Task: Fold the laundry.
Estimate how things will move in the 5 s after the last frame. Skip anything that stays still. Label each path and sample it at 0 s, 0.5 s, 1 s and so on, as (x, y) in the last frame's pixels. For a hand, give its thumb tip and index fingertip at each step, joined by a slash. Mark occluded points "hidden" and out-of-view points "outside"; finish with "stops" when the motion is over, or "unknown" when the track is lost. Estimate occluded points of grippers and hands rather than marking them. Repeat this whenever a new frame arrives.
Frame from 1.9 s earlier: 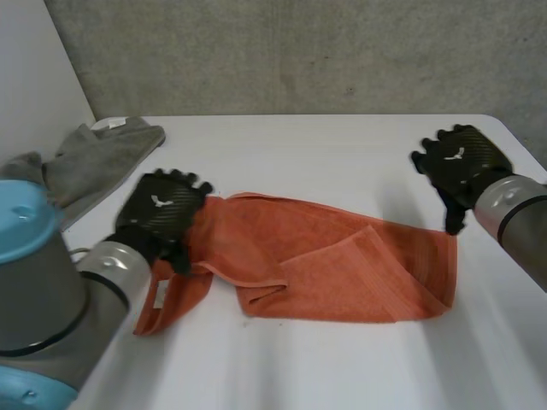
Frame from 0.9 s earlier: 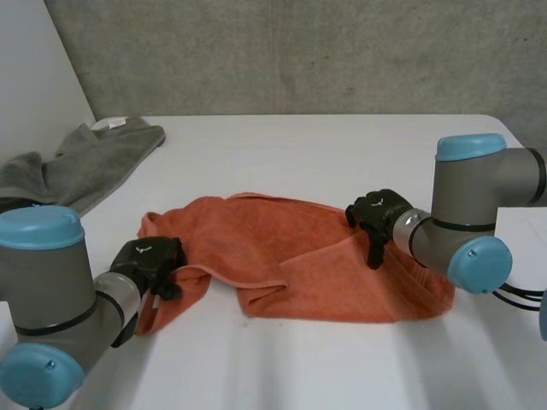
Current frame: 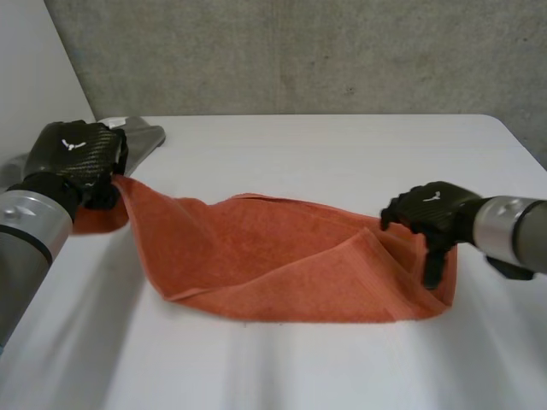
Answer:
orange towel: (275, 255) (229, 220) (230, 217) (262, 234) (283, 158) (283, 158) (287, 225) (287, 227) (288, 228) (292, 236) (297, 234)
left robot hand: (109, 201)/(120, 175) (91, 125)/(99, 96) (92, 130)/(99, 103) (125, 181)/(136, 155) outside (150, 244)/(162, 212) (148, 244)/(160, 212) (147, 243)/(159, 212) (145, 247)/(157, 217) (138, 267)/(152, 237) (129, 277)/(141, 247)
right robot hand: (430, 285)/(384, 225) (286, 302)/(248, 236) (348, 247)/(321, 213) (422, 207)/(393, 178) (438, 126)/(416, 107) (422, 186)/(399, 161) (399, 286)/(355, 248) (394, 258)/(338, 223) (401, 246)/(370, 227) (462, 255)/(446, 235) (483, 268)/(471, 249)

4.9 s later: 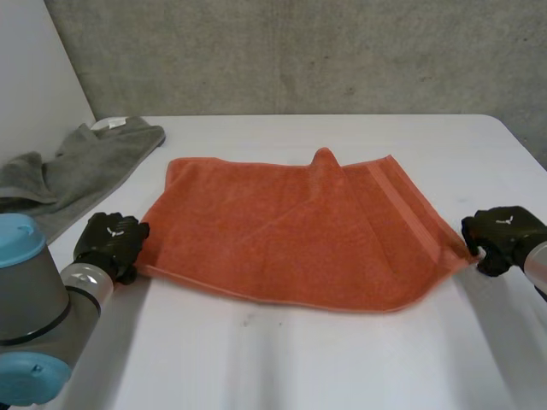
orange towel: (297, 236) (297, 228) (297, 221) (308, 248) (312, 268) (308, 270) (304, 272) (314, 242) (308, 234) stops
left robot hand: (130, 278)/(142, 248) (125, 272)/(137, 243) (119, 265)/(133, 239) (127, 278)/(151, 245) (129, 305)/(162, 264) (122, 332)/(159, 287) (114, 360)/(156, 310) (174, 206)/(188, 177) (187, 189)/(203, 156) (156, 228)/(181, 162) (147, 225)/(173, 169)
right robot hand: (483, 268)/(473, 250) (483, 265)/(467, 243) (482, 262)/(461, 236) (485, 281)/(454, 251) (492, 305)/(453, 273) (499, 323)/(456, 289) (506, 341)/(459, 306) (452, 223)/(432, 195) (434, 173)/(420, 134) (476, 278)/(449, 212) (474, 276)/(449, 209)

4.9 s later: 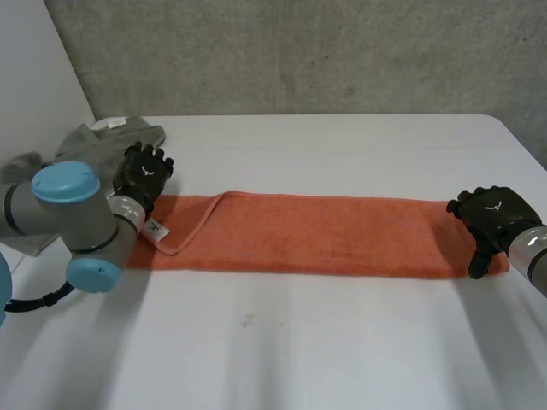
orange towel: (308, 234) (308, 234) (306, 233) (306, 234) (321, 236) (395, 244) (312, 239) (303, 245) stops
left robot hand: (147, 217)/(170, 162) (150, 259)/(183, 197) (119, 206)/(137, 147) (131, 225)/(147, 161) (138, 247)/(157, 176) (135, 248)/(154, 174) (133, 238)/(150, 163) (221, 226)/(249, 150) (221, 229)/(246, 158) (239, 235)/(262, 164) (218, 233)/(236, 166)
right robot hand: (474, 275)/(450, 208) (473, 278)/(447, 210) (471, 284)/(444, 216) (469, 281)/(447, 226) (468, 275)/(451, 237) outside (295, 220)/(258, 186) (341, 253)/(307, 184) (369, 280)/(340, 220) (386, 295)/(363, 242) (388, 285)/(370, 247)

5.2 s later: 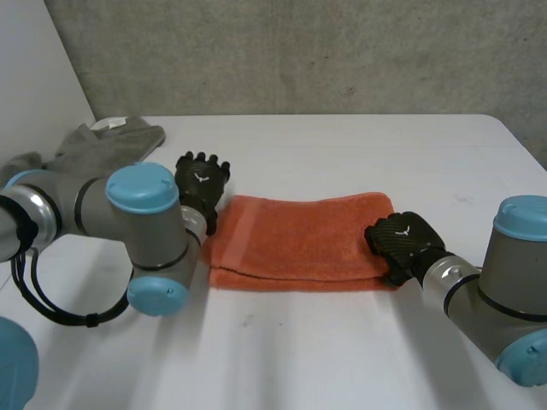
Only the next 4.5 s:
orange towel: (302, 244) (309, 247) (306, 253) (300, 261) (298, 261) (294, 261) (286, 259) (295, 248) (415, 188) (499, 182)
left robot hand: (210, 232)/(227, 167) (206, 235)/(223, 162) (228, 235)/(243, 156) (265, 259)/(287, 182) (258, 238)/(288, 152) (259, 215)/(296, 117) (258, 219)/(294, 124) (257, 225)/(293, 133) (257, 237)/(291, 149) (258, 243)/(291, 157)
right robot hand: (389, 282)/(373, 249) (368, 280)/(346, 250) (310, 278)/(277, 232) (345, 260)/(319, 190) (362, 272)/(340, 201) (360, 307)/(344, 239) (339, 294)/(328, 242) (345, 254)/(335, 225) (463, 167)/(456, 146) outside

